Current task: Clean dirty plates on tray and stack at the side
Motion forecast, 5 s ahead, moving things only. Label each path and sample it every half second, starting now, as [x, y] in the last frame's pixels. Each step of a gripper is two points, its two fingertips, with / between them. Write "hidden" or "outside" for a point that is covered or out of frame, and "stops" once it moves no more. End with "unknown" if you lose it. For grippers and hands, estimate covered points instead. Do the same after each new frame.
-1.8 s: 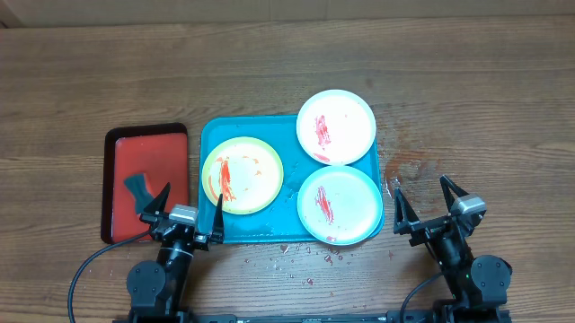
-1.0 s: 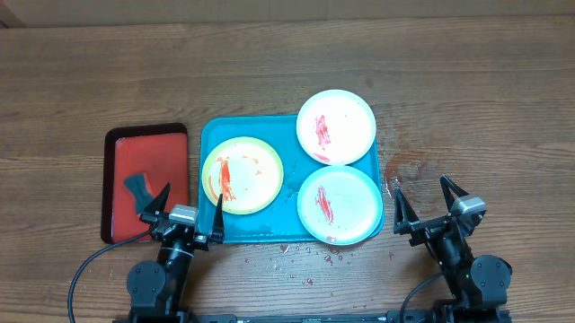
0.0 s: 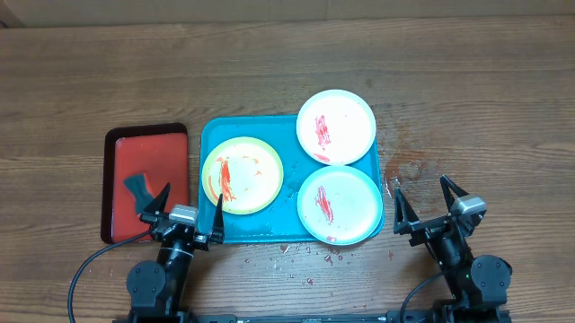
robot's left gripper: [171, 185]/[220, 195] [171, 185]/[220, 195] [171, 185]/[220, 195] [171, 185]/[219, 195] [159, 187]/[211, 195] [157, 164]/[210, 165] [181, 159]/[216, 153] [127, 152]/[179, 135] [135, 153]/[178, 139] [124, 178]/[158, 164] [132, 197]/[153, 189]
robot's right gripper: [397, 190]/[441, 178] [397, 190]/[441, 178] [397, 190]/[441, 178] [389, 197]/[430, 182] [398, 187]/[441, 173] [394, 139]/[434, 135] [341, 148]/[366, 153] [279, 161]/[292, 160] [281, 170]/[288, 170] [282, 169]/[283, 170] [283, 170]/[283, 170]

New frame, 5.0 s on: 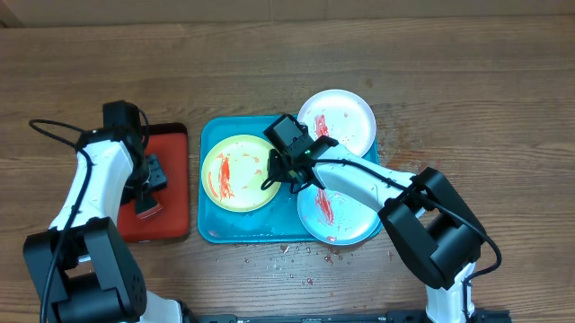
pink and dark green sponge: [143, 195] [143, 195] [143, 195] [159, 157] [211, 140] [220, 168] [221, 172] [222, 176] [234, 179] [244, 160] [229, 181]
robot's left gripper: [132, 197]/[153, 189] [135, 193]/[148, 188] [144, 200]/[145, 200] [162, 179]/[162, 179] [209, 141]/[209, 141] [222, 169]/[222, 169] [262, 172]/[262, 172] [226, 165]/[226, 165] [237, 183]/[237, 183] [242, 162]/[242, 162] [231, 186]/[231, 186]

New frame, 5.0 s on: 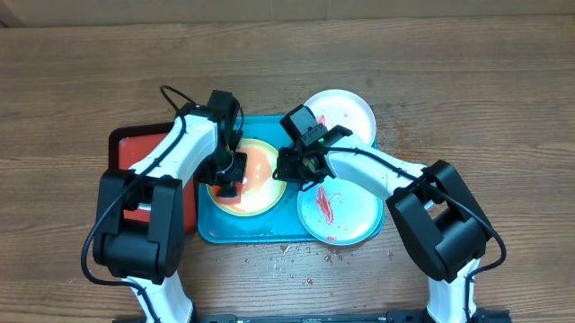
yellow plate: [247, 177] [247, 172] [250, 166] [251, 169] [253, 166] [254, 162] [255, 162] [255, 162] [254, 163] [253, 164] [252, 170]
pink and dark green sponge: [229, 181] [247, 173] [254, 154] [260, 159] [265, 166] [263, 162] [255, 156] [247, 149] [243, 150] [241, 153] [234, 167]
robot's left gripper: [231, 186]/[231, 186] [246, 178]/[246, 178] [222, 162]/[223, 162] [261, 157]/[261, 158] [270, 182]/[270, 182] [220, 164]/[220, 164] [267, 187]/[267, 187] [250, 146]/[251, 146] [237, 186]/[237, 186] [267, 147]/[267, 147] [223, 176]/[223, 176]

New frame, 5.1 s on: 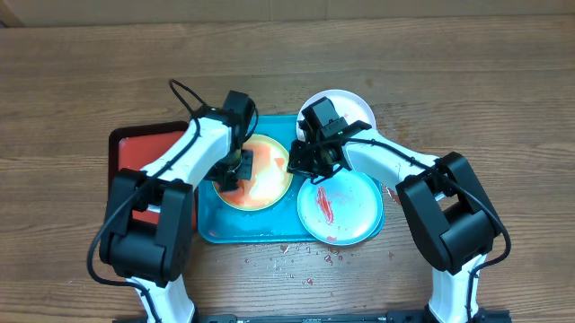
yellow plate: [252, 172] [253, 166] [253, 164] [254, 170] [257, 168] [262, 147] [267, 126] [269, 123] [273, 130] [277, 135] [287, 136]
pink and dark green sponge: [232, 174] [250, 154] [242, 132] [215, 108] [199, 96] [201, 101] [203, 107] stops
robot's left gripper: [235, 183]/[235, 183] [270, 150]/[270, 150] [227, 153]/[227, 153] [214, 82]/[214, 82] [201, 100]/[201, 100] [204, 109]/[204, 109] stops
robot's right gripper: [291, 170]/[291, 170] [292, 169]/[292, 169] [292, 169]/[292, 169] [293, 179]/[293, 179] [301, 160]/[301, 160] [313, 147]/[313, 147] [312, 138]/[312, 138] [312, 138]/[312, 138] [321, 151]/[321, 151] [322, 152]/[322, 152] [327, 158]/[327, 158]

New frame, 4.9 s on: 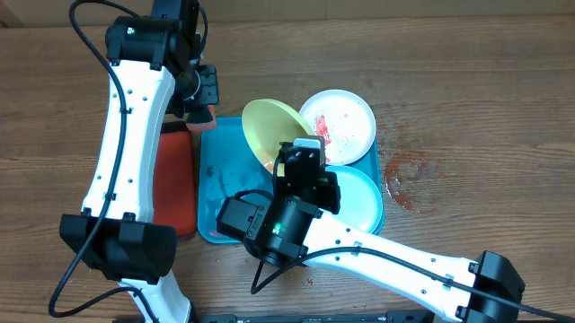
yellow plate: [281, 139] [310, 126] [372, 102] [408, 129] [431, 162] [428, 168] stops
light blue plate: [340, 205] [340, 205] [340, 205] [340, 205] [340, 205] [340, 205] [340, 205] [340, 205] [337, 205] [334, 205] [309, 200]
pink and dark green sponge: [200, 108] [200, 108] [202, 109] [215, 117] [227, 122] [219, 116] [222, 137] [226, 145] stops
robot's left gripper: [200, 106]/[201, 106] [201, 106]/[202, 106] [202, 106]/[202, 106] [215, 121]/[216, 121] [229, 124]/[229, 124] [215, 115]/[216, 115] [219, 140]/[219, 140] [225, 146]/[225, 146] stops
robot's right gripper: [327, 157]/[327, 157] [356, 154]/[356, 154] [412, 125]/[412, 125] [473, 156]/[473, 156] [457, 191]/[461, 195] [445, 168]/[456, 178] [393, 187]/[406, 192] [382, 197]/[393, 200] [380, 204]/[389, 207] [371, 209]/[379, 210] [361, 213]/[361, 213]

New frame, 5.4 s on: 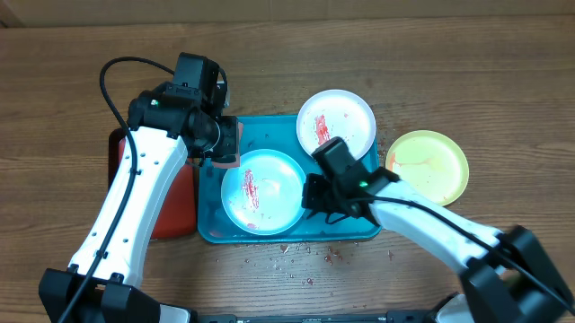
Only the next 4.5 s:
light blue plate: [265, 192] [264, 193] [263, 187] [262, 181] [263, 178] [261, 185] [263, 181] [265, 175] [262, 183] [261, 179]
pink and dark green sponge: [226, 144] [226, 144] [235, 160] [243, 177] [262, 172] [259, 175] [264, 175] [272, 173] [257, 183] [282, 161]
robot's left gripper: [225, 144]/[225, 144] [225, 143]/[225, 143] [238, 158]/[239, 158] [244, 181]/[244, 181] [278, 179]/[278, 179] [246, 169]/[246, 169] [274, 204]/[275, 204] [248, 157]/[248, 157] [261, 193]/[261, 193] [278, 160]/[278, 160]
robot's right gripper: [308, 198]/[308, 198] [295, 185]/[308, 189] [302, 190]/[302, 190] stops

